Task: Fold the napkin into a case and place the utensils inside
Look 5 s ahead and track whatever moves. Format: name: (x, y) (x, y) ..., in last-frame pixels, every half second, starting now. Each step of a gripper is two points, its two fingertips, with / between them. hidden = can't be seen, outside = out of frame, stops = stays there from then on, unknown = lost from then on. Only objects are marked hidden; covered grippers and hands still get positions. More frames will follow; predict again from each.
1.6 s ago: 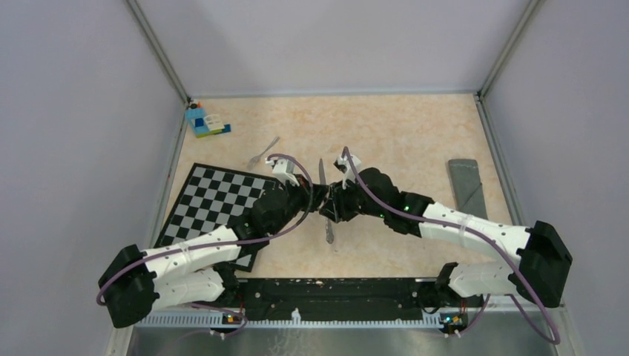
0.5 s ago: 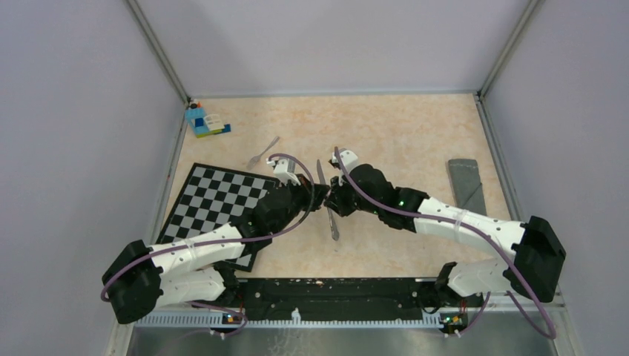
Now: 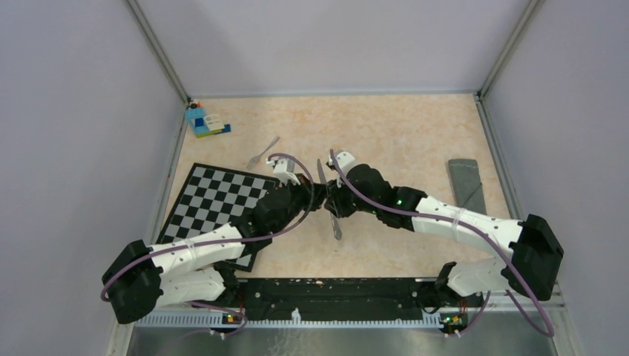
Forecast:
silver knife: (328, 200) (382, 179) (436, 158) (463, 154) (469, 159) (465, 158) (462, 160) (460, 168) (462, 173) (462, 185) (464, 196)
robot's left gripper: (330, 186)/(330, 186) (318, 184)/(338, 183) (312, 182)/(332, 195) (297, 187)/(318, 202) (296, 189)/(317, 204) stops
robot's right gripper: (326, 204)/(330, 201) (343, 193)/(344, 193) (455, 152)/(456, 152) (461, 152)/(462, 151) (467, 164)/(468, 164) (464, 163)/(465, 163) (461, 162)/(462, 162) (458, 173)/(459, 173) (462, 178)/(463, 178) (463, 191)/(464, 191) (466, 198)/(467, 198)

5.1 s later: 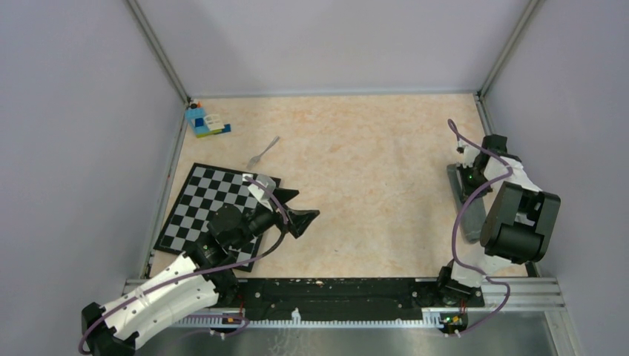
silver fork: (263, 152) (263, 152) (263, 152) hidden (263, 152) (263, 152) (263, 152) (271, 151) (283, 151) (289, 155) (294, 156)
robot's left gripper: (300, 192)/(318, 210) (302, 195)/(320, 213) (298, 194)/(318, 208) (272, 168)/(297, 170) (262, 144)/(286, 151) (249, 145)/(269, 152) (253, 154)/(266, 159) (263, 158)/(265, 158) (287, 146)/(287, 146) (278, 149)/(294, 150) (286, 162)/(303, 165)
robot's right gripper: (466, 200)/(467, 200) (462, 199)/(472, 198) (446, 168)/(458, 166) (368, 175)/(380, 174) (370, 204)/(382, 201) (369, 208)/(380, 205) (368, 208)/(378, 204) (369, 207)/(379, 204) (372, 200)/(384, 197) (366, 173)/(376, 168) (369, 176)/(379, 169)

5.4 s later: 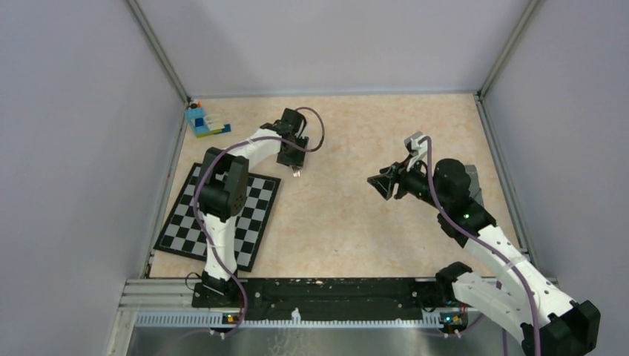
silver fork: (298, 157) (302, 168) (315, 187) (327, 203) (330, 203) (333, 206) (331, 208) (332, 208) (344, 202) (418, 156) (465, 149)
robot's left gripper: (289, 165)/(300, 167) (298, 170)/(303, 170) (315, 204)/(318, 204) (318, 214)/(319, 214) (320, 218)/(321, 219) (323, 221)/(324, 220) (324, 219)/(325, 218) (324, 219)/(325, 218) (316, 204)/(320, 201) (302, 175)/(311, 182) (305, 190)/(318, 199)
robot's right gripper: (369, 177)/(380, 170) (371, 184)/(381, 176) (345, 222)/(345, 205) (337, 219)/(331, 206) (333, 217)/(328, 207) (335, 220)/(331, 208) (327, 213)/(324, 206) (323, 211)/(323, 210) (334, 209)/(334, 208) (416, 150)/(417, 150) (459, 147)/(459, 147)

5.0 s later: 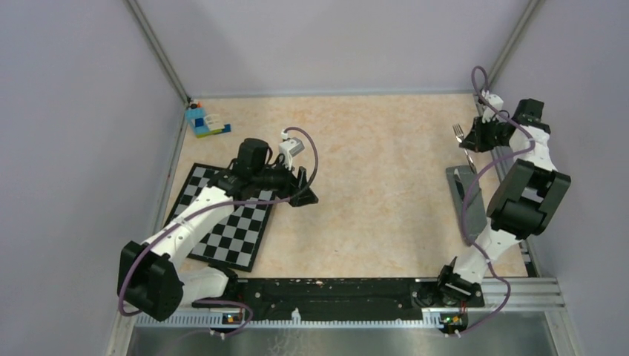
silver fork: (465, 148) (466, 161) (468, 171) (469, 181) (471, 190) hidden hidden (471, 194) stops
robot's right gripper: (460, 145)/(460, 145) (461, 160)/(461, 160) (459, 174)/(459, 174) (460, 181)/(461, 181) (467, 187)/(467, 187) (470, 191)/(470, 191) (472, 189)/(475, 190) (463, 180)/(469, 180) (466, 182)/(470, 182) (468, 181)/(469, 181) (436, 156)/(442, 154)

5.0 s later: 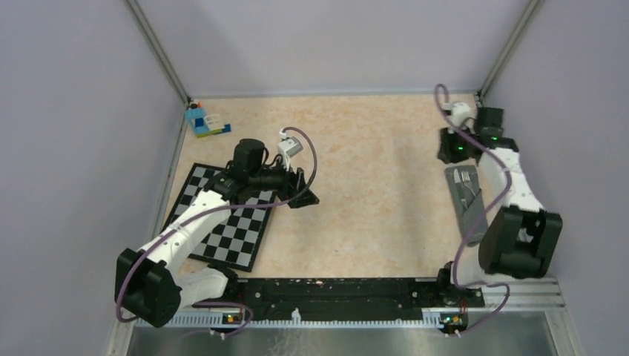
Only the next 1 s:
robot's left gripper: (307, 188)/(318, 199) (278, 143)/(296, 156) (227, 120)/(253, 134)
robot's right gripper: (438, 156)/(444, 154) (418, 165)/(446, 150) (485, 174)/(518, 175)

